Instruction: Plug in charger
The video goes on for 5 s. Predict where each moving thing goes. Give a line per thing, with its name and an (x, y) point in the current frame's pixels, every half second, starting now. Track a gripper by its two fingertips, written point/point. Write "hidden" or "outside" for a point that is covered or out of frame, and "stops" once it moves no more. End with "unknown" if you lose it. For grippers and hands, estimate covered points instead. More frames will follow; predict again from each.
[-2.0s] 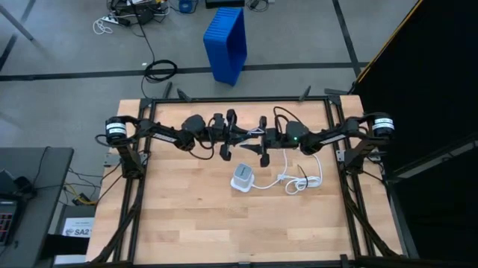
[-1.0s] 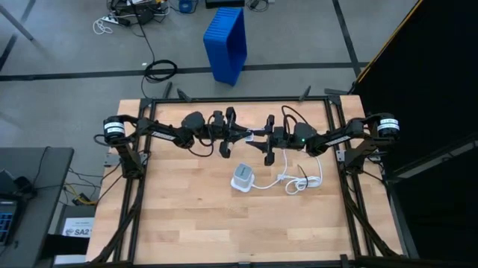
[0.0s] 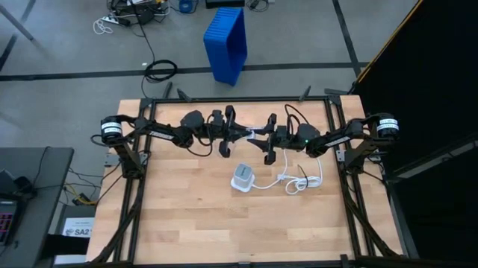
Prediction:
robot's left gripper: (252, 133)/(252, 134) (251, 128)/(251, 134) (249, 122)/(249, 128) (250, 129)/(250, 129) (251, 131)/(251, 131) (251, 134)/(251, 134) (251, 135)/(251, 135) (249, 126)/(248, 131) (248, 128)/(245, 136) (247, 130)/(243, 142) (249, 130)/(244, 144)

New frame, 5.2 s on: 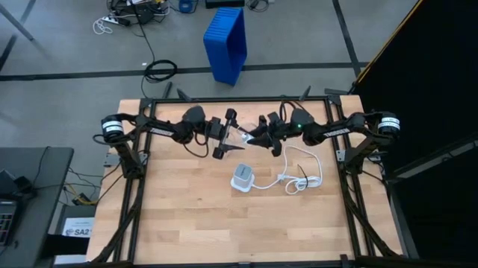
white charger with cable: (249, 138) (246, 140) (246, 144) (244, 145) (241, 145) (233, 143) (229, 144) stops
robot's left gripper: (249, 135)/(245, 149) (250, 139)/(246, 150) (251, 142)/(247, 154) (253, 145)/(250, 153) (253, 143)/(251, 150) (238, 137)/(237, 143) (235, 142)/(233, 149) stops
robot's right gripper: (247, 140)/(245, 137) (246, 143)/(244, 140) (245, 143)/(244, 140) (243, 144)/(242, 142) (243, 144)/(243, 141) (248, 149)/(243, 140) (251, 170)/(245, 158) (256, 171)/(249, 156) (256, 172)/(249, 156) (252, 182)/(241, 167) (246, 186)/(238, 176)

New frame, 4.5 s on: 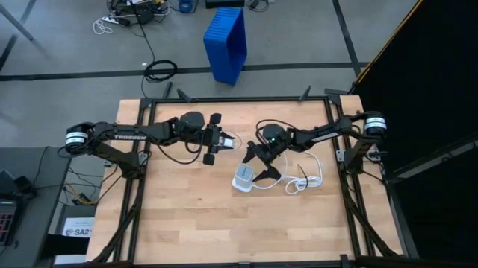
white charger with cable: (229, 142) (229, 141) (229, 141) (229, 140) (232, 139) (229, 136) (211, 96) (225, 129) (230, 137) (236, 145) (238, 147)
white power strip tower: (243, 177) (240, 174) (238, 171) (235, 167) (246, 156) (249, 156) (249, 154) (249, 152) (248, 153) stops
robot's left gripper: (234, 140)/(233, 147) (233, 142)/(232, 148) (234, 142)/(233, 149) (235, 137)/(235, 144) (237, 137)/(236, 143) (240, 133)/(239, 140) (200, 76)/(206, 80) (234, 129)/(234, 135) (242, 137)/(242, 143) (243, 144)/(242, 150) (243, 144)/(242, 150)
robot's right gripper: (252, 182)/(241, 167) (246, 186)/(238, 176) (238, 177)/(232, 167) (235, 171)/(231, 161) (250, 158)/(246, 148) (252, 160)/(246, 151) (252, 157)/(247, 148) (251, 155)/(246, 146) (250, 157)/(246, 149) (249, 155)/(246, 147) (252, 160)/(246, 152)

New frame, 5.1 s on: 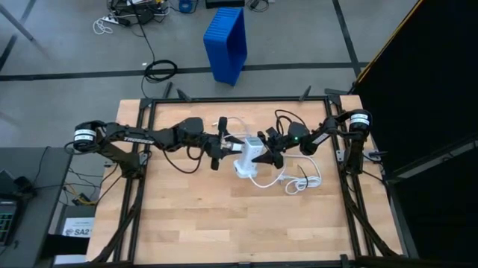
white charger with cable: (238, 147) (237, 148) (237, 150) (235, 149) (234, 146) (233, 144) (232, 144) (231, 146) (230, 147) stops
white power strip tower: (249, 157) (246, 159) (246, 162) (243, 161) (242, 160) (242, 159) (241, 159) (241, 159) (240, 160) stops
robot's left gripper: (243, 145)/(242, 151) (244, 147)/(242, 153) (243, 151)/(241, 157) (243, 151)/(241, 158) (244, 143)/(241, 156) (239, 137)/(237, 151) (238, 138)/(236, 149) (236, 143)/(235, 149) (234, 144)/(233, 150) stops
robot's right gripper: (251, 160)/(246, 152) (249, 161)/(243, 153) (250, 164)/(244, 157) (245, 163)/(239, 156) (245, 162)/(239, 154) (245, 159)/(239, 152) (245, 161)/(239, 154) (244, 161)/(240, 155) (242, 162)/(238, 156) (242, 163)/(238, 157) (237, 161)/(234, 155)

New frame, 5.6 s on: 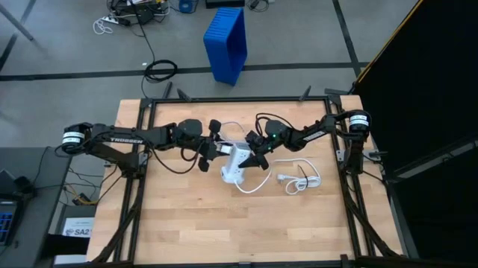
white charger with cable: (226, 150) (228, 150) (230, 149) (234, 147) (240, 149) (241, 151) (242, 152) (242, 152) (241, 154) stops
white power strip tower: (236, 163) (237, 164) (238, 163) (243, 158) (249, 154) (251, 155) (252, 156) (253, 156) (255, 159) (256, 162) (256, 164)
robot's left gripper: (232, 150)/(230, 156) (234, 154)/(232, 159) (236, 151)/(234, 156) (240, 146)/(238, 151) (245, 149)/(243, 154) (247, 149)/(245, 153) (248, 152)/(246, 156) (248, 150)/(246, 155) (246, 153)/(244, 158) (246, 153)/(244, 159) (244, 154)/(244, 155)
robot's right gripper: (237, 162)/(234, 156) (239, 164)/(235, 157) (239, 163)/(236, 155) (244, 157)/(242, 148) (248, 159)/(247, 148) (251, 159)/(249, 147) (251, 163)/(250, 152) (254, 160)/(254, 149) (250, 164)/(250, 147) (255, 168)/(255, 153) (258, 169)/(257, 155)

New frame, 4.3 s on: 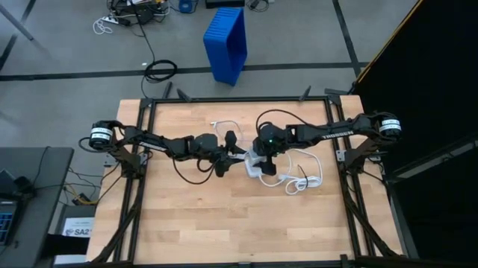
white charger with cable: (241, 156) (239, 155) (234, 149) (225, 150) (227, 147) (231, 142) (224, 147) (223, 150) (224, 152) (225, 151) (228, 151)
robot's left gripper: (247, 154)/(244, 159) (244, 153)/(243, 156) (243, 147)/(243, 147) (236, 137)/(236, 137) (236, 133)/(236, 133) (235, 125)/(235, 125) (235, 126)/(235, 126) (237, 129)/(237, 129) (239, 136)/(239, 136) stops
robot's right gripper: (253, 167)/(253, 152) (258, 168)/(258, 154) (258, 169)/(257, 155) (260, 169)/(259, 155) (255, 165)/(254, 150) (229, 175)/(227, 161) (232, 141)/(237, 130) (232, 148)/(233, 136) (232, 152)/(232, 139) (231, 162)/(230, 149) (230, 159)/(229, 145)

